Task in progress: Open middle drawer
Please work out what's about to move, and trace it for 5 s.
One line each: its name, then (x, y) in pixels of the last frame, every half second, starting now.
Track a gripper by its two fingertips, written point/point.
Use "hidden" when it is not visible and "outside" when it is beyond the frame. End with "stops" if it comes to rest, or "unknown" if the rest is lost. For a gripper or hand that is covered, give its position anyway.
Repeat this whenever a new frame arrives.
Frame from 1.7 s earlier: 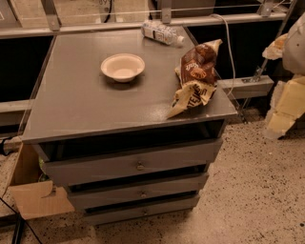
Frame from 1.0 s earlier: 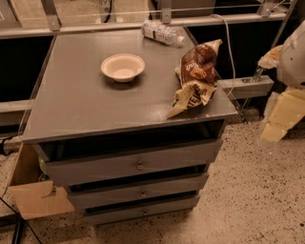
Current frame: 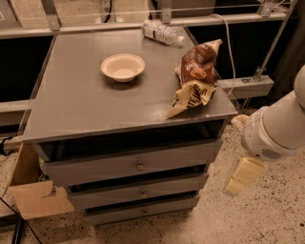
robot gripper: (232, 121)/(229, 193) (229, 126)/(227, 198) (220, 142)/(215, 213) (208, 160)/(201, 227) (202, 168)/(194, 232) (198, 171)/(190, 232) (196, 170)/(189, 228) (193, 170)/(187, 225) (187, 170)/(180, 223) (183, 172)/(177, 223) (179, 172)/(175, 222)

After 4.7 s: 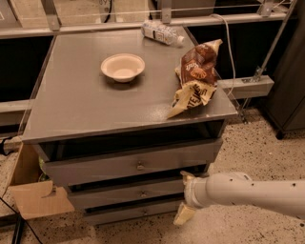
robot gripper: (181, 173)/(176, 224) (178, 171)/(174, 222) (174, 170)/(172, 220) (172, 170)/(169, 217) (171, 170)/(168, 215) (171, 171)/(170, 216) (172, 171)/(171, 217) (173, 172)/(171, 218) (175, 173)/(173, 221) (177, 176)/(175, 223) (178, 179)/(177, 226)

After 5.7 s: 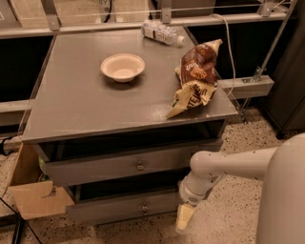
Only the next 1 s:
gray drawer with metal knob: (140, 195) (141, 198) (142, 202)
robot gripper: (180, 183)/(180, 231) (181, 189)/(183, 238) (183, 196)/(186, 242)

